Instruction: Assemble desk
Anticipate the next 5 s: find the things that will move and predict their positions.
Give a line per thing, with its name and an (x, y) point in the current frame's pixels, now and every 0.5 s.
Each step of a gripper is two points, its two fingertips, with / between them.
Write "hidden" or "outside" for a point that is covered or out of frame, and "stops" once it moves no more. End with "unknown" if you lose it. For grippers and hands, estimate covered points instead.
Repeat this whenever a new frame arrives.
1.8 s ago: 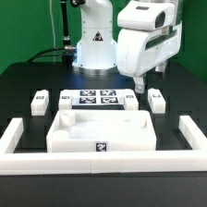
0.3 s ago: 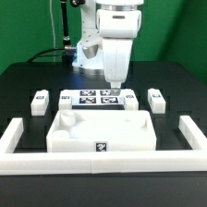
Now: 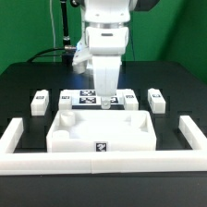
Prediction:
white square tabletop: (102, 132) (102, 132) (102, 132) (102, 134) (105, 136) (120, 138) (136, 140) (141, 140) stops
gripper: (111, 100)/(110, 89) (101, 122)/(101, 109) (104, 124)/(105, 111) (104, 119)/(104, 116) (104, 118)/(104, 117) (118, 122)/(118, 120) (131, 122)/(131, 121) (136, 122)/(135, 121) (137, 129)/(133, 115) (137, 130)/(133, 114) (137, 127)/(137, 111)

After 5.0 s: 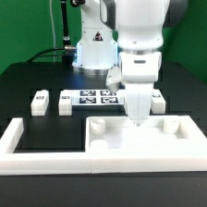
white table leg: (157, 101) (157, 101) (157, 101) (157, 101) (157, 101) (157, 101) (157, 101) (157, 101) (158, 101) (161, 87) (165, 75)
gripper: (137, 127)/(137, 111) (144, 105)/(155, 92) (144, 102)/(166, 93) (148, 100)/(174, 94) (149, 99)/(176, 95) (147, 98)/(174, 97) (149, 100)/(176, 99) (151, 104)/(176, 103) (158, 104)/(169, 103) (157, 102)/(169, 101) (163, 78)/(176, 76)

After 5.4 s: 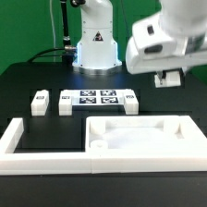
white table leg: (168, 79) (169, 64) (176, 68) (181, 80) (184, 85) (186, 88) (187, 94) (187, 104) (190, 109) (192, 112) (190, 114)
gripper: (164, 75)/(177, 73) (165, 54)/(179, 52) (170, 52)/(186, 49) (167, 55)/(183, 53) (176, 62)/(192, 60) (178, 63)/(194, 61) (177, 72)/(193, 70) (179, 82)/(195, 80) (183, 87)/(198, 85) (185, 89)/(200, 87) (182, 92)/(198, 90)

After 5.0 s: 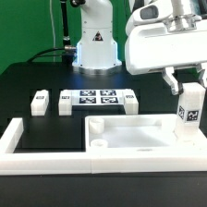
gripper: (182, 92)/(198, 90) (182, 93)/(198, 92) (174, 96)/(205, 92) (171, 96)/(205, 92) (173, 96)/outside (175, 100)/outside (180, 98)/(202, 93) (180, 97)/(198, 96) (179, 96)/(193, 98) (184, 95)/(194, 98) (183, 94)/(200, 99)

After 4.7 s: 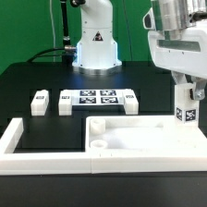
gripper: (186, 95)/(196, 98) (175, 93)/(205, 97) (168, 96)/(205, 95) (169, 98)/(205, 94) (179, 96)/(196, 96) (180, 96)/(193, 99) (181, 96)/(187, 99) (174, 93)/(203, 98) (170, 98)/outside (179, 100)/(203, 100) (180, 99)/(196, 101)

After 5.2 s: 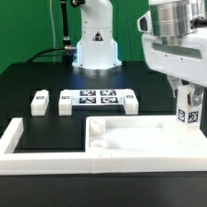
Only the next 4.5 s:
gripper: (182, 99)/(193, 103) (183, 99)/(192, 105) (176, 97)/outside (174, 101)/outside (182, 100)/(200, 101) (179, 100)/(191, 103) (185, 99)/(191, 104) (178, 97)/(205, 105) (172, 98)/outside (179, 100)/outside

